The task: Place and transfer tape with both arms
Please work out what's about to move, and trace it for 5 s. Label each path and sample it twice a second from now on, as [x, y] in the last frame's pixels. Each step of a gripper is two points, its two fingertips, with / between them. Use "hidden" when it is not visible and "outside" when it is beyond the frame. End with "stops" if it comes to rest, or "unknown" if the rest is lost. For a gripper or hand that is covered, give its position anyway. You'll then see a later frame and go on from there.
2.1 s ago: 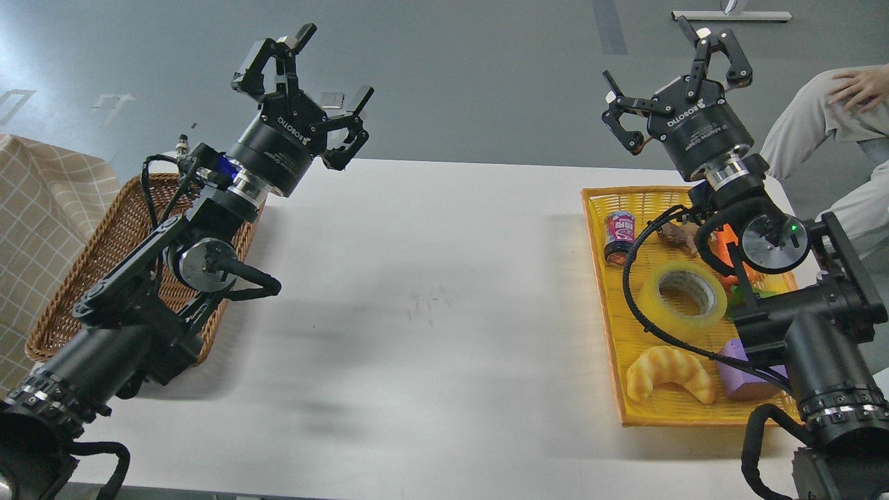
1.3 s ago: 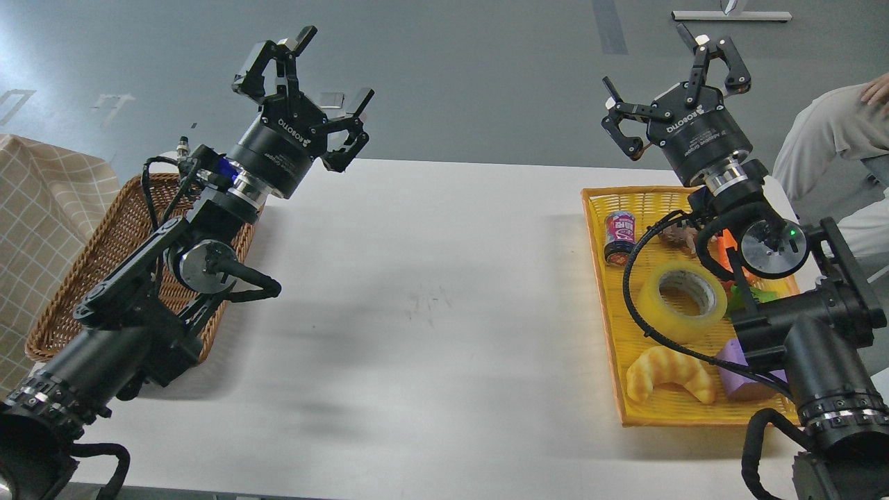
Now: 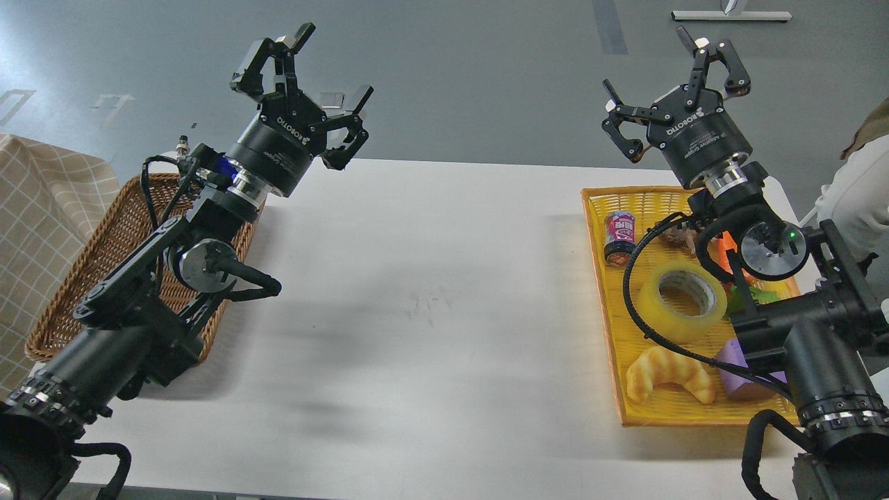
robot's right gripper: [681, 29]/[612, 76] [678, 29]/[610, 77] [650, 27]/[586, 80] [577, 71]/[539, 134] [566, 121]/[572, 177] [609, 173]/[646, 200] [694, 198]/[739, 220] [709, 237]/[762, 250] [703, 267]/[760, 266] [686, 276]/[736, 273] [685, 283]/[729, 281]

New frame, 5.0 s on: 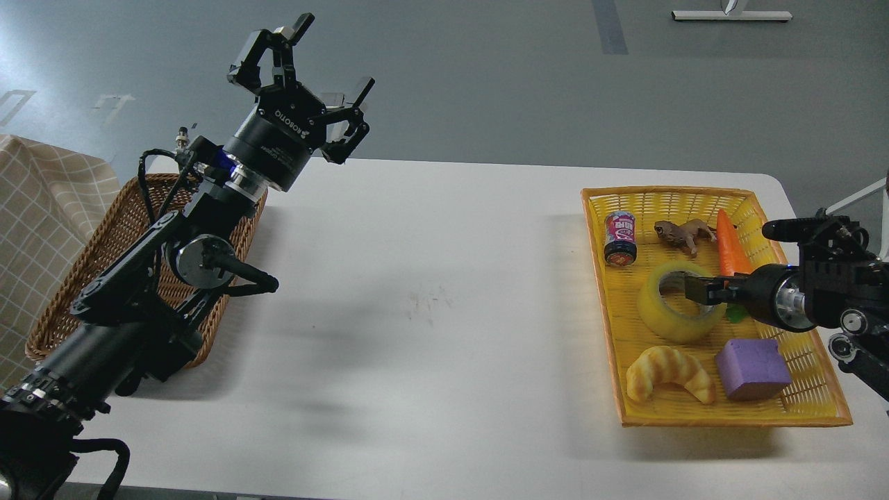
yellow tape roll: [682, 300] [682, 300] [679, 294] [664, 259] [601, 202] [503, 218] [450, 258] [450, 278] [466, 291] stops
robot's right gripper: [685, 284]/[730, 282] [681, 294]/[711, 292] [703, 292]/[703, 292] [698, 262]/[698, 262] [640, 186]/[640, 186] [528, 205]/[528, 205] [465, 248]/[465, 248] [473, 263]/[473, 263] [486, 278]/[486, 278] [459, 284]/[505, 265] [448, 253]/[497, 233]

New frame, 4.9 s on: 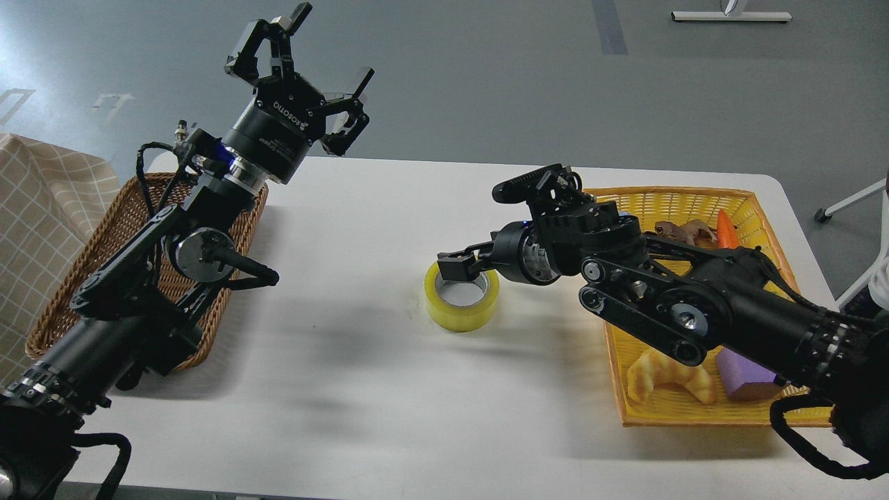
robot's left gripper: [305, 7]/[363, 66] [304, 7]/[362, 65] [305, 4]/[363, 63] [305, 5]/[364, 64] [304, 1]/[363, 60] outside/[363, 54] outside/[356, 48] outside/[357, 54] [319, 20]/[343, 78] [363, 97]/[341, 123] [395, 212]/[353, 191]
robot's right gripper: [441, 262]/[490, 243] [529, 152]/[582, 143] [637, 35]/[657, 86] outside outside/[636, 30] outside/[637, 10] outside/[637, 26] [658, 27]/[589, 81] [639, 50]/[575, 104] [665, 100]/[606, 153] [675, 99]/[615, 152]

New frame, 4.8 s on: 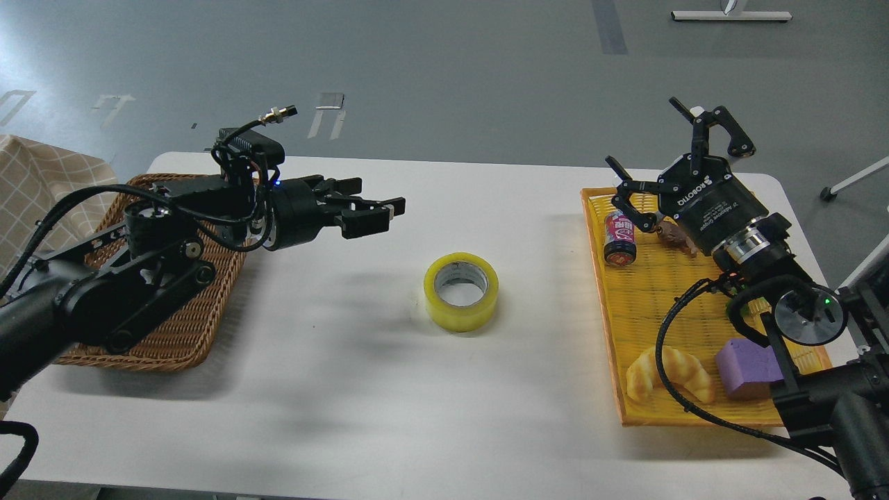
yellow tape roll: [461, 292] [461, 292] [461, 292] [461, 292] [461, 292] [461, 292] [460, 297] [455, 298] [412, 225] [318, 158] [212, 165]
robot's left gripper: [403, 191]/[365, 177] [405, 230]/[362, 205] [466, 219]/[418, 197] [451, 251]/[404, 228] [446, 267]/[399, 245] [456, 282]/[411, 261] [447, 282]/[421, 270] [440, 288]/[440, 288] [409, 219]/[409, 219] [303, 142]/[303, 142] [161, 127]/[161, 127]
robot's right gripper: [673, 100]/[613, 153] [678, 100]/[617, 152] [689, 97]/[627, 148] [693, 97]/[631, 148] [695, 97]/[633, 148] [695, 97]/[633, 149] [695, 99]/[633, 150] [697, 102]/[635, 153] [697, 101]/[634, 151] [699, 96]/[635, 146] [697, 94]/[633, 144]

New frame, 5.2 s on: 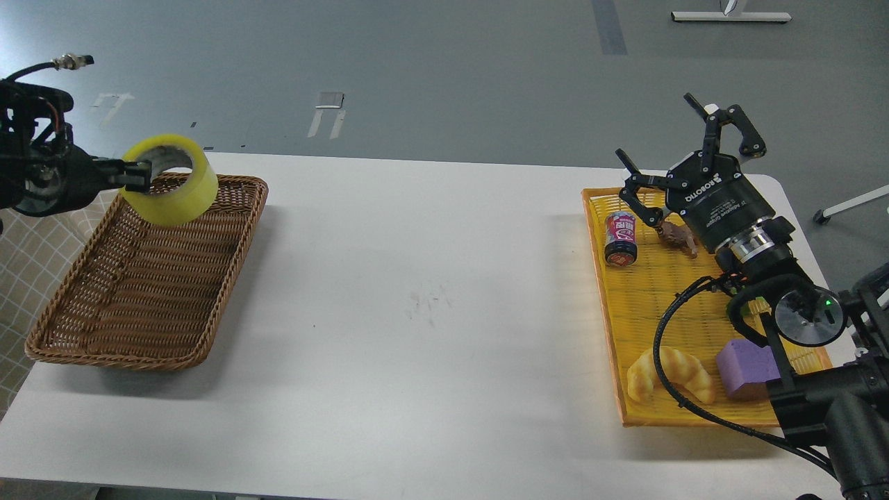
yellow tape roll: [169, 181] [160, 254] [158, 267] [160, 268] [163, 267] [163, 268] stops
robot's left gripper: [139, 172]/[139, 172] [133, 241]/[133, 241] [130, 257]/[130, 257] [130, 259]/[130, 259] [135, 258]/[133, 258] [155, 258]/[111, 259] [161, 249]/[115, 252] [202, 98]/[165, 127] outside/[276, 55] [285, 16]/[329, 81] [330, 75]/[374, 131]
robot's right gripper: [688, 96]/[624, 146] [676, 95]/[612, 144] [673, 96]/[609, 145] [673, 95]/[609, 144] [673, 95]/[609, 144] [673, 94]/[610, 143] [673, 94]/[609, 143] [675, 83]/[610, 133] [681, 43]/[613, 98] [682, 27]/[614, 82] [657, 19]/[594, 76]

